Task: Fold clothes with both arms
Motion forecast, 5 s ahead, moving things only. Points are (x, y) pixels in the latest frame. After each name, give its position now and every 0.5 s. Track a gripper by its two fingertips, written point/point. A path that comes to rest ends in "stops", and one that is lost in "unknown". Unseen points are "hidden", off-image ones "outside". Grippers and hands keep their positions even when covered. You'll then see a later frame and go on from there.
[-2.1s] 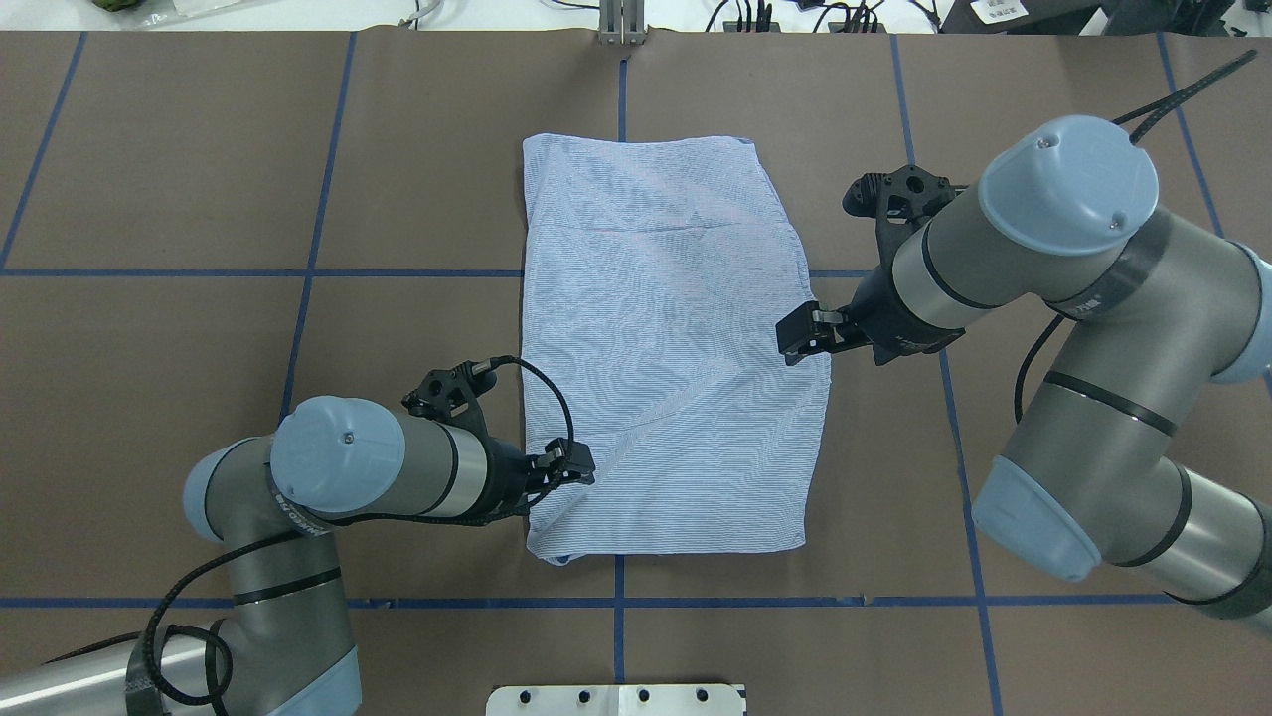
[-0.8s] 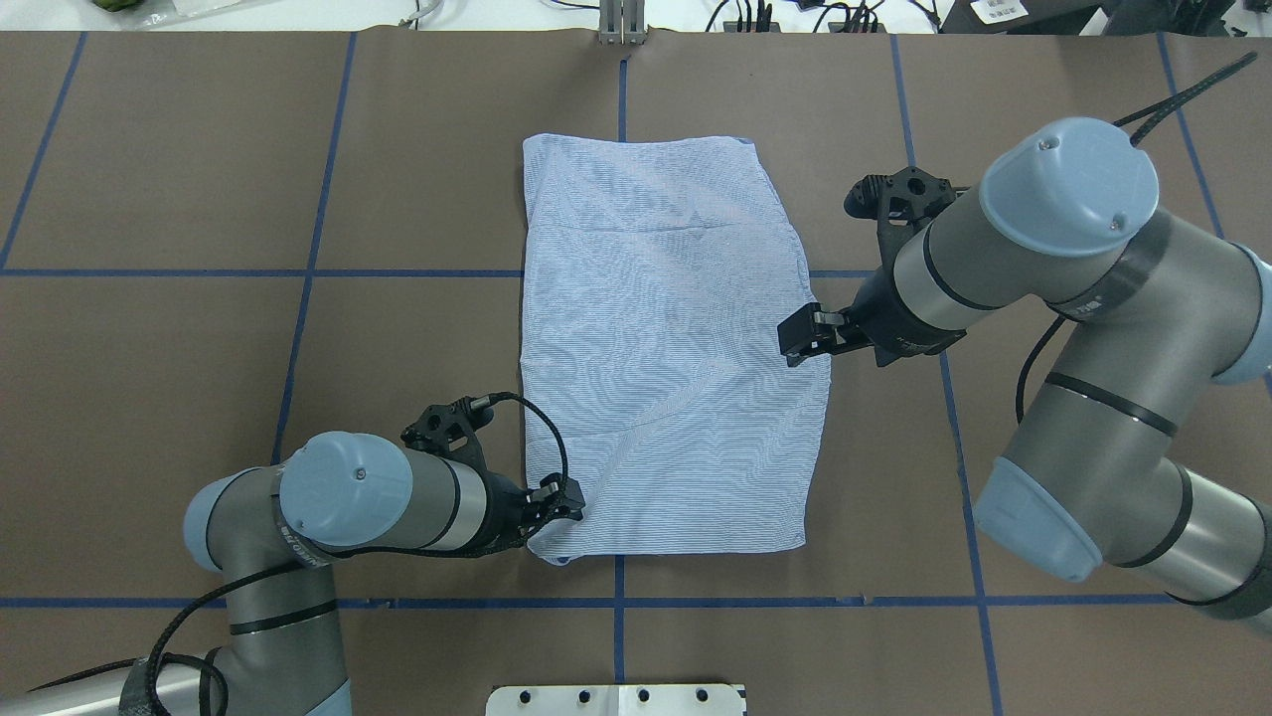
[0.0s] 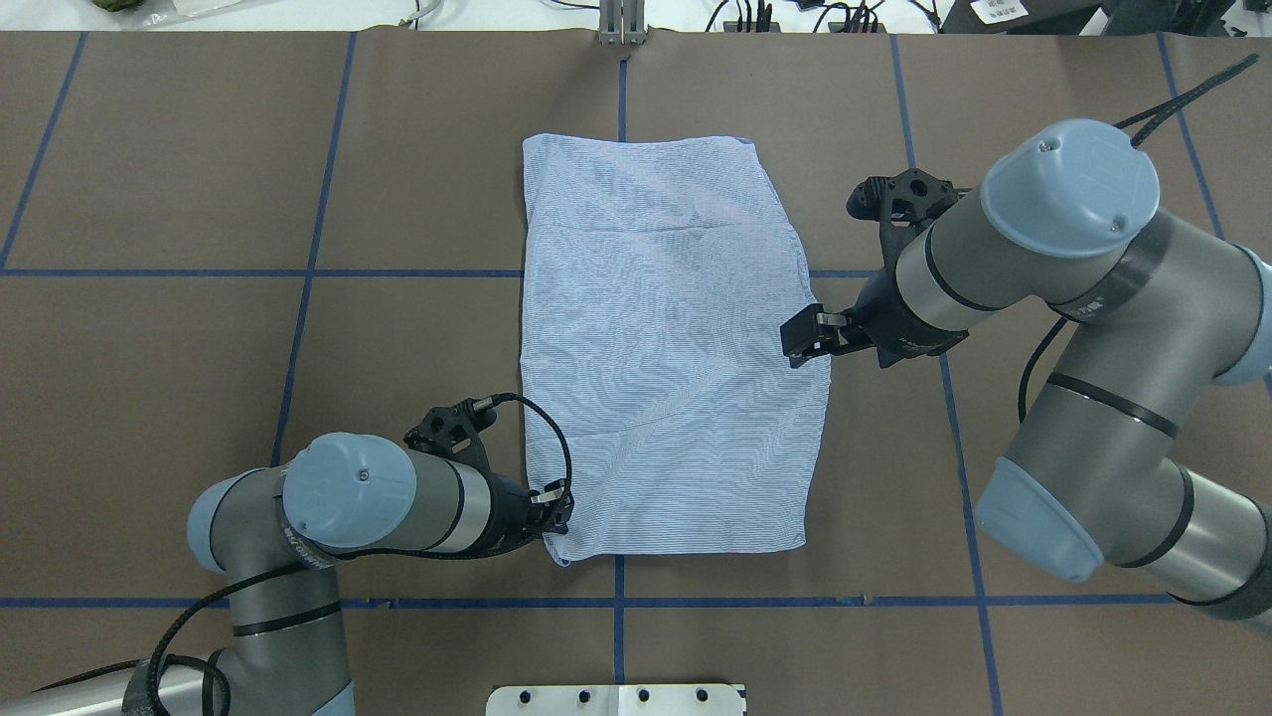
robot's right gripper: (795, 359)/(876, 358) (785, 371)/(867, 371) (748, 421)/(831, 432) (729, 477)/(807, 504) (722, 515)/(796, 553) (733, 517)/(804, 558) (738, 512)/(808, 553) (739, 512)/(808, 552) (740, 513)/(804, 551) (758, 525)/(782, 539) (761, 528)/(762, 528)

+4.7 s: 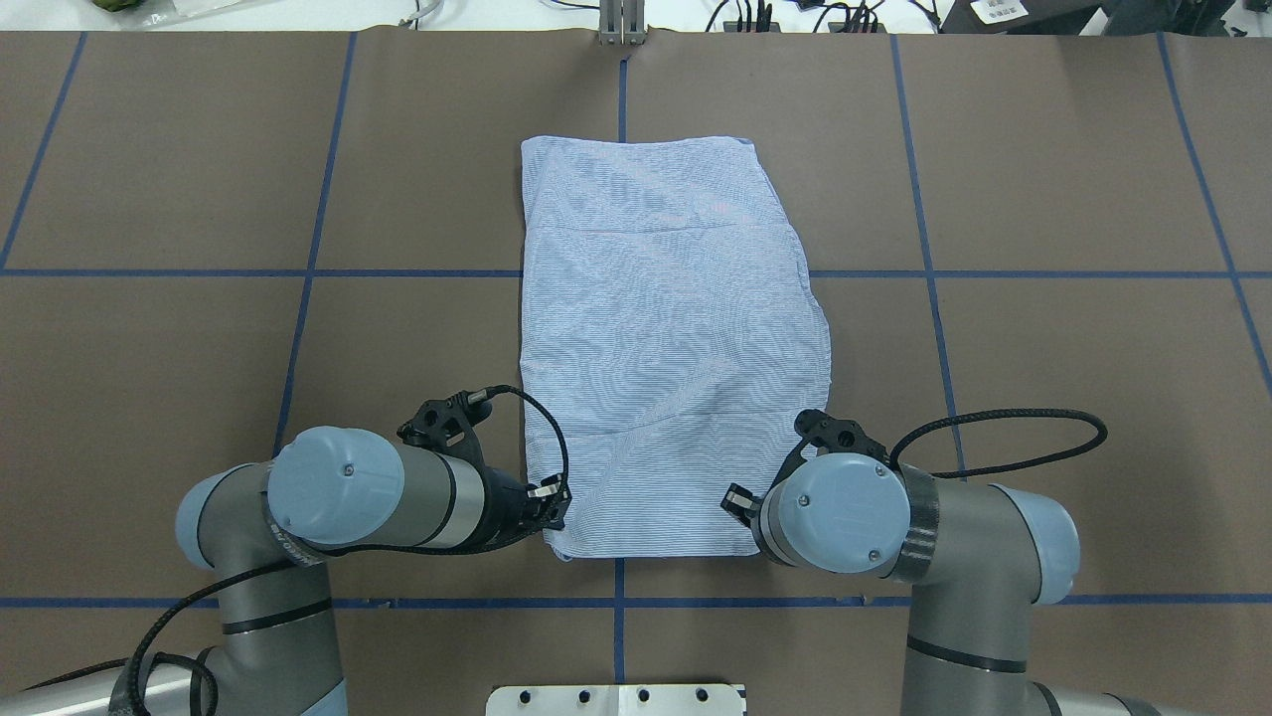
light blue striped garment: (668, 352) (666, 348) (664, 360) (659, 380) (648, 424) (645, 423) (643, 422) (637, 414) (629, 402) (622, 390) (619, 381)
robot's left gripper: (557, 520)/(558, 519) (556, 515)/(557, 515) (561, 510)/(562, 510) (559, 522)/(561, 522) (552, 574)/(554, 573) (531, 606)/(533, 605) (523, 554)/(525, 553) (514, 452)/(516, 451) (495, 385)/(496, 384) (485, 362)/(487, 361) (494, 326)/(495, 325)
robot's right gripper: (759, 525)/(777, 536) (758, 524)/(759, 525) (752, 524)/(753, 525) (744, 548)/(746, 549) (749, 583)/(751, 584) (765, 582)/(766, 583) (758, 497)/(759, 498) (747, 432)/(749, 433) (734, 387)/(736, 388) (713, 353)/(715, 353) (704, 318)/(705, 318)

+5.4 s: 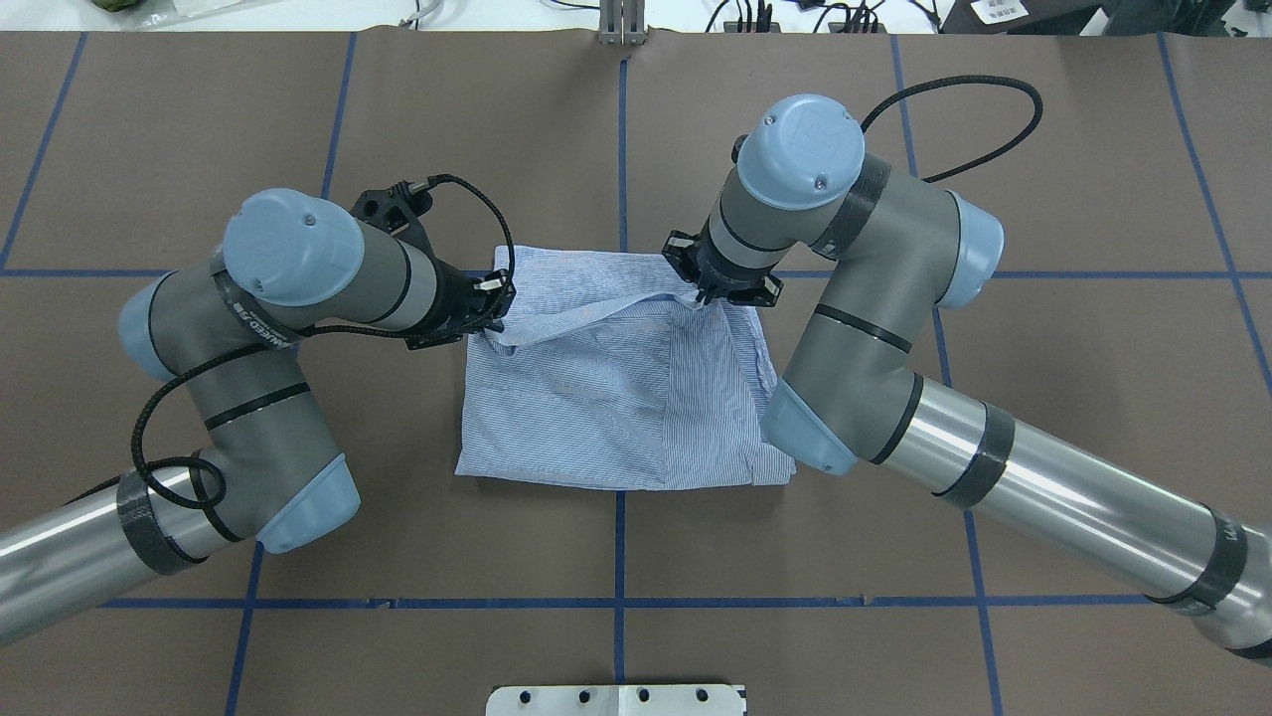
robot's left gripper: (495, 324)/(496, 323) (500, 322)/(501, 321) (475, 310)/(502, 295) (392, 252)/(458, 214) (333, 205)/(403, 173) stops
robot's right gripper: (703, 295)/(704, 296) (696, 285)/(697, 286) (682, 254)/(714, 268) (670, 218)/(742, 248) (614, 263)/(689, 271) (579, 281)/(647, 255) (574, 288)/(634, 253) (571, 324)/(626, 289) (581, 335)/(625, 306) (597, 325)/(598, 324) (594, 289)/(595, 288)

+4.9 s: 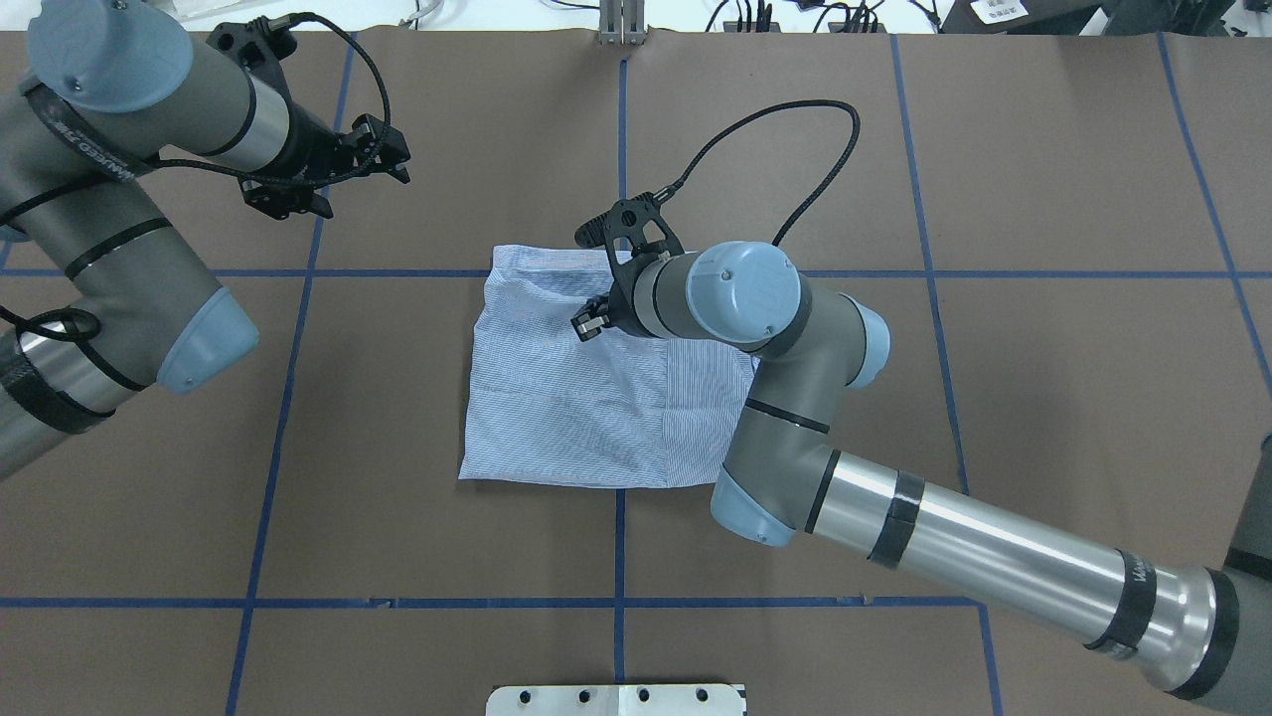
light blue striped garment: (618, 370) (611, 336) stops
robot's left gripper: (332, 208)/(402, 177) (333, 207)/(404, 175) (336, 205)/(406, 174) (326, 193)/(398, 164) (192, 129)/(270, 119) outside/(54, 138) outside outside outside outside outside
robot's right gripper: (595, 306)/(595, 306) (587, 252)/(588, 251) (577, 239)/(595, 232) (592, 189)/(659, 171) (874, 160)/(952, 141) (1186, 184)/(1270, 150) outside outside outside outside outside

